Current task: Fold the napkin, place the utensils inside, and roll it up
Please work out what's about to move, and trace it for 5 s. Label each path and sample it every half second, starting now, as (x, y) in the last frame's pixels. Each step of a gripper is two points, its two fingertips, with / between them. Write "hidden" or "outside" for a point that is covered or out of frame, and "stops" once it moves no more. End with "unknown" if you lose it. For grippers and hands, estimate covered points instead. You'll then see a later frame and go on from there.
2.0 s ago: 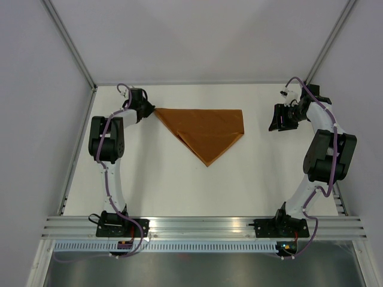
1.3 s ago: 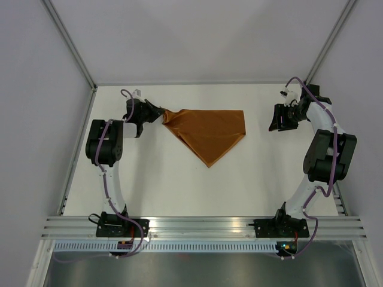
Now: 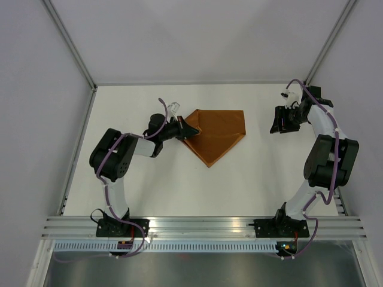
robot's left gripper: (198, 131)/(198, 131) (205, 138)/(205, 138) (207, 143)/(207, 143) (206, 145)/(208, 146) (207, 146)/(211, 148) (208, 141)/(212, 144) (208, 136)/(212, 139) (202, 133)/(207, 134) (206, 149)/(210, 149) (209, 150)/(213, 150) (210, 153)/(214, 153)

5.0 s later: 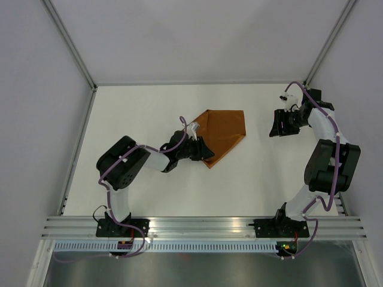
brown cloth napkin: (215, 135) (215, 135) (215, 135) (215, 135) (215, 135) (215, 135) (215, 135) (215, 135) (214, 133) (213, 133) (210, 142)
robot's left gripper: (210, 154)/(214, 154) (215, 144)/(219, 144) (188, 114)/(195, 112) (141, 114)/(150, 108) (138, 112)/(147, 106) (139, 112)/(147, 106) (140, 112)/(149, 106) (142, 113)/(150, 107) (143, 114)/(152, 108) (147, 123)/(155, 118) (158, 137)/(165, 134)
robot's right gripper: (270, 135)/(279, 135) (270, 135)/(279, 134) (242, 127)/(251, 123) (200, 143)/(207, 136) (190, 154)/(196, 147) (191, 153)/(197, 145) (191, 152)/(195, 147) (192, 150)/(195, 147) (193, 146)/(194, 145) (194, 147)/(195, 146) (194, 157)/(195, 157)

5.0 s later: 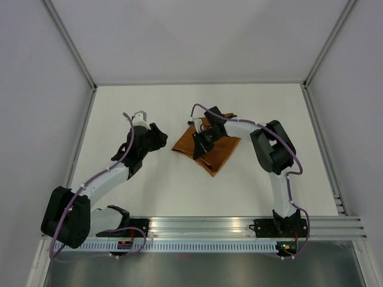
brown cloth napkin: (210, 143) (214, 150) (219, 156) (220, 157) (221, 157) (222, 157) (222, 156) stops
robot's left gripper: (159, 137)/(166, 135) (183, 136)/(190, 140) (199, 156)/(204, 163) (203, 164)/(208, 172) (204, 163)/(210, 172) (204, 166)/(209, 174) (208, 170)/(209, 171) (211, 170)/(211, 170) (212, 171)/(212, 171) stops
robot's right gripper: (195, 158)/(195, 158) (201, 167)/(201, 167) (209, 174)/(209, 174) (211, 175)/(211, 175) (211, 175)/(211, 175) (212, 174)/(212, 174) (213, 174)/(214, 174) (216, 167)/(218, 166) (229, 148)/(232, 145) (234, 164)/(237, 157) (225, 175)/(227, 165)

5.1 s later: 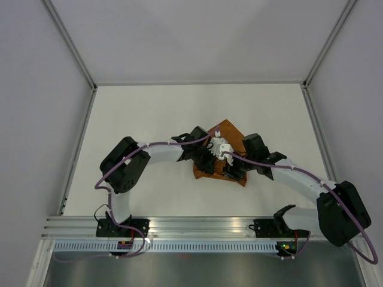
robot's left gripper: (213, 173)/(213, 173) (213, 173)/(213, 173) (213, 173)/(213, 173) (212, 172)/(214, 174) (209, 170)/(213, 173) (203, 162)/(209, 168) (217, 165)/(223, 176) (222, 170)/(227, 183) (224, 173)/(227, 185) (225, 178)/(226, 183) (227, 180)/(227, 181)
robot's right gripper: (224, 176)/(225, 165) (223, 180)/(224, 170) (224, 177)/(224, 175) (224, 176)/(224, 175) (224, 172)/(224, 172) (225, 178)/(225, 178) (228, 180)/(228, 180) stops

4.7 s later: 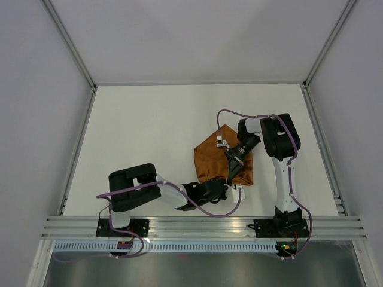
robot's left gripper: (226, 179)/(227, 182) (228, 181)/(228, 181) (229, 181)/(229, 181) (229, 180)/(229, 180) (225, 179)/(225, 179) (225, 180)/(225, 180) (225, 180)/(225, 180) (225, 180)/(225, 180) (225, 180)/(225, 180) (225, 179)/(225, 179) (223, 175)/(223, 175)
robot's right gripper: (230, 179)/(230, 179) (230, 179)/(230, 179) (231, 178)/(231, 178) (232, 163)/(234, 162) (247, 145)/(249, 142) (243, 157)/(245, 153) (239, 165)/(241, 162) (238, 167)/(240, 163) (240, 167)/(240, 167) (243, 168)/(243, 168) (243, 168)/(243, 168)

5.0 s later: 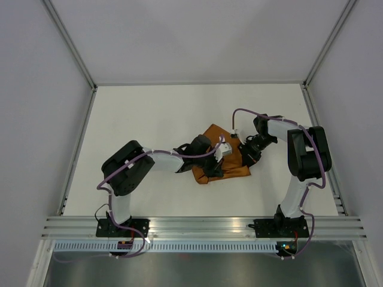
robot's left gripper: (223, 175)/(223, 175) (222, 173)/(222, 173) (221, 173)/(221, 173) (220, 173)/(220, 173) (219, 174)/(219, 174) (219, 174)/(219, 174) (218, 175)/(218, 175) (218, 176)/(218, 176) (217, 176)/(217, 176) (216, 175)/(216, 175) (214, 169)/(215, 168)
robot's right gripper: (243, 168)/(243, 168) (243, 169)/(243, 169) (243, 167)/(246, 163) (249, 147)/(253, 141) (232, 168)/(232, 160) (226, 184)/(224, 176) (222, 180)/(220, 171) (222, 181)/(220, 173) (220, 177)/(219, 172) stops

